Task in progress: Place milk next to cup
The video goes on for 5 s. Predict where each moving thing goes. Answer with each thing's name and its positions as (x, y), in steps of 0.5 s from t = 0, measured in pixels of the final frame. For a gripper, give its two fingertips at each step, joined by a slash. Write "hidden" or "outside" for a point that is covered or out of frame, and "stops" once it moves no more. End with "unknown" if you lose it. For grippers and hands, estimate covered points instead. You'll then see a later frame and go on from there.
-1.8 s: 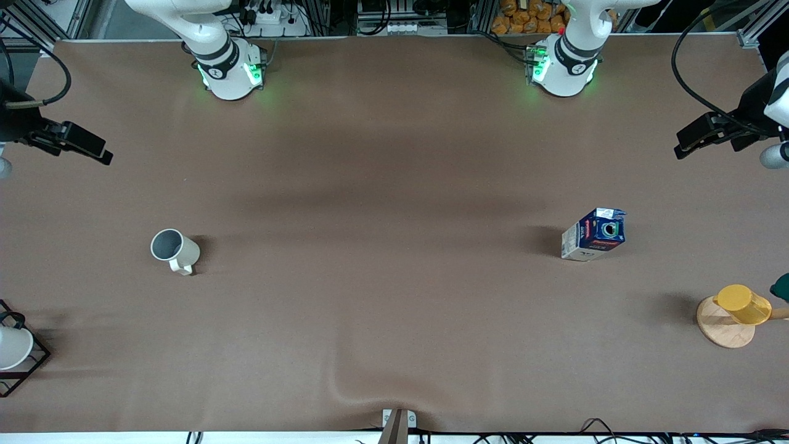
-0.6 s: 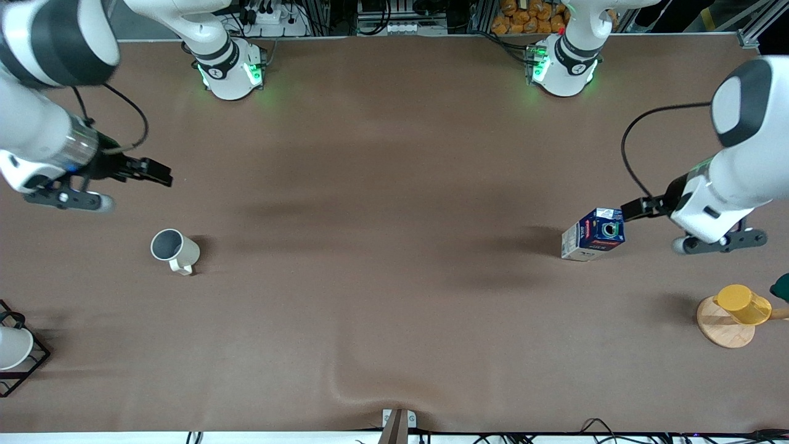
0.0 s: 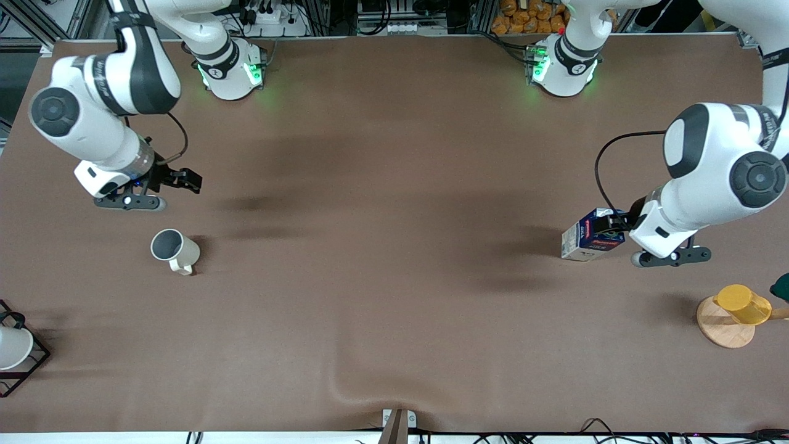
white cup: (175, 250) (175, 250) (175, 250) (178, 250) (220, 237) (280, 220) (340, 204) (367, 206) (375, 208) stops
blue and white milk carton: (593, 234) (593, 234) (593, 234) (593, 234) (594, 236) (595, 238) (596, 240) (593, 241) (587, 239) (560, 229) (511, 204)
robot's left gripper: (597, 231)/(637, 227) (594, 230)/(633, 226) (590, 233)/(628, 228) (587, 234)/(624, 230) (592, 234)/(613, 231) (594, 236)/(614, 234) (601, 237)/(621, 235) (598, 238)/(619, 236) (592, 237)/(613, 235) (560, 226)/(582, 224) (525, 210)/(547, 206)
robot's right gripper: (159, 188)/(196, 189) (169, 220)/(203, 220) (168, 234)/(197, 233) (180, 241)/(194, 240) (187, 243)/(188, 243) (257, 235)/(258, 234) (351, 192)/(352, 192) (381, 198)/(382, 198) (384, 203)/(387, 203) (368, 204)/(394, 203) (278, 197)/(319, 203)

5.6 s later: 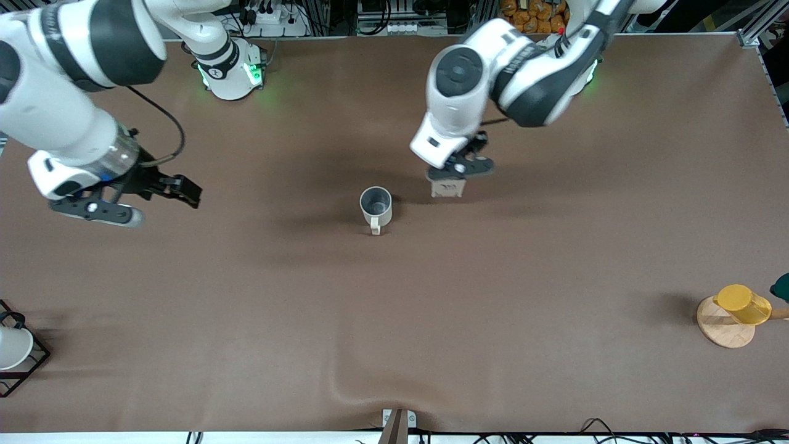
blue and white milk carton: (449, 171) (413, 156) (389, 153) (384, 159) (381, 163) stops
robot's left gripper: (439, 158)/(459, 155) (400, 142)/(419, 139) (377, 141)/(395, 139) (370, 147)/(388, 145) (373, 156)/(391, 153) (368, 157)/(387, 155) (363, 159)/(390, 156) (348, 152)/(385, 149) (433, 153)/(478, 140) (575, 175)/(624, 160) (624, 181)/(672, 165)
robot's right gripper: (151, 195)/(194, 203) (103, 190)/(150, 196) (84, 178)/(131, 184) (57, 160)/(108, 164) (62, 165)/(112, 169) (71, 161)/(120, 166) (59, 156)/(109, 162) (60, 156)/(110, 162) (63, 161)/(112, 166) (59, 158)/(109, 164) (66, 161)/(116, 166)

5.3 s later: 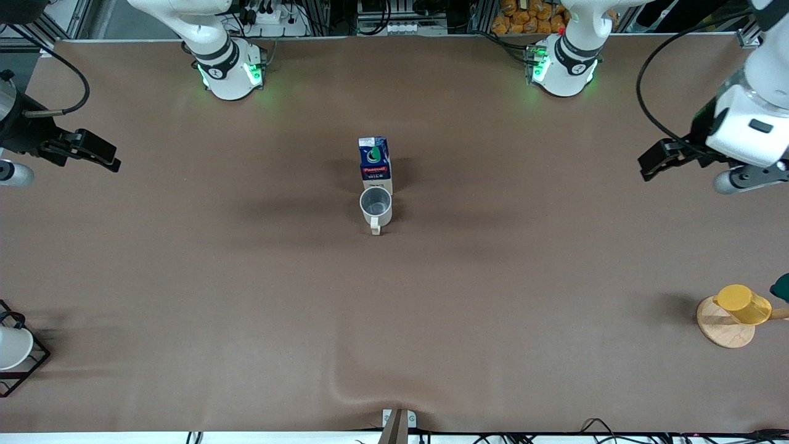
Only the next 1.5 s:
robot's left gripper: (644, 177)/(695, 164) (657, 168)/(708, 158) (658, 159)/(710, 152) unknown

